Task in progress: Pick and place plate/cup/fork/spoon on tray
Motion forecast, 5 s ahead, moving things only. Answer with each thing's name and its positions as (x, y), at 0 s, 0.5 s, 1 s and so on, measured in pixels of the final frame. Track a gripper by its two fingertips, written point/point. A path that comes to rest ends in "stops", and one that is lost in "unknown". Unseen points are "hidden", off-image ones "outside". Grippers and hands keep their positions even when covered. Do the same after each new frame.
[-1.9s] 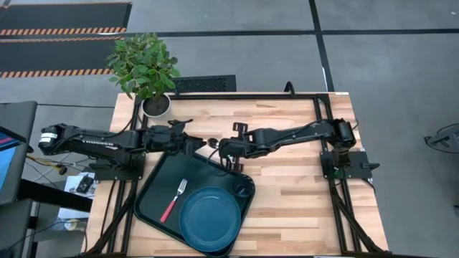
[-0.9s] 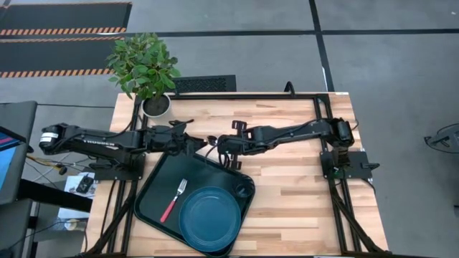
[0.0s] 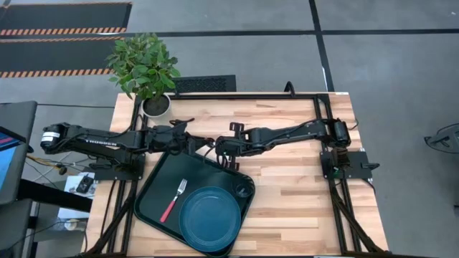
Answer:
spoon with orange handle: (223, 148) (222, 147) (222, 147) (222, 147) (219, 148) (211, 151) (188, 162) (163, 180) (160, 188) (158, 196) (163, 194)
robot's left gripper: (205, 138)/(208, 141) (206, 139)/(207, 140) (205, 141)/(206, 141) (204, 140)/(204, 140) (202, 137)/(203, 137) (197, 142)/(197, 142) (170, 137)/(170, 137) (160, 161)/(160, 161) (159, 174)/(159, 174) (169, 177)/(169, 177) (176, 173)/(176, 173)
robot's right gripper: (224, 147)/(225, 145) (224, 147)/(224, 145) (224, 146)/(224, 145) (223, 147)/(224, 144) (223, 150)/(226, 138) (238, 160)/(240, 146) (251, 169)/(253, 155) (257, 182)/(259, 167) (253, 191)/(254, 176) stops

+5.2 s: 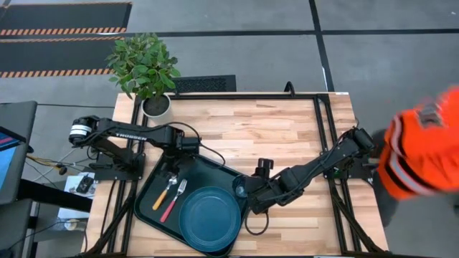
robot's left gripper: (177, 173)/(177, 173) (178, 176)/(178, 176) (180, 172)/(179, 173) (176, 174)/(175, 175) (178, 174)/(177, 175) (177, 172)/(176, 175) (181, 168)/(180, 172) (179, 146)/(178, 151) (151, 128)/(150, 134) (162, 136)/(161, 140) (172, 140)/(172, 144)
robot's right gripper: (249, 191)/(251, 177) (248, 192)/(251, 177) (248, 192)/(250, 178) (248, 193)/(250, 179) (247, 193)/(250, 178) (247, 193)/(250, 178) (244, 194)/(247, 180) (244, 178)/(244, 161) (278, 132)/(282, 117) (288, 129)/(288, 117) (295, 133)/(294, 123)

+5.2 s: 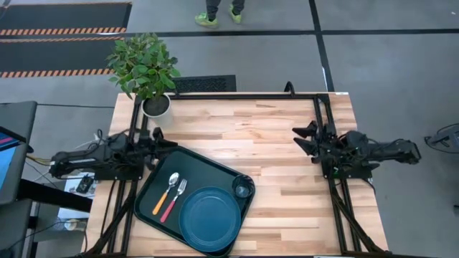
robot's right gripper: (295, 137)/(293, 128) (293, 140)/(292, 131) (288, 144)/(288, 135) stops

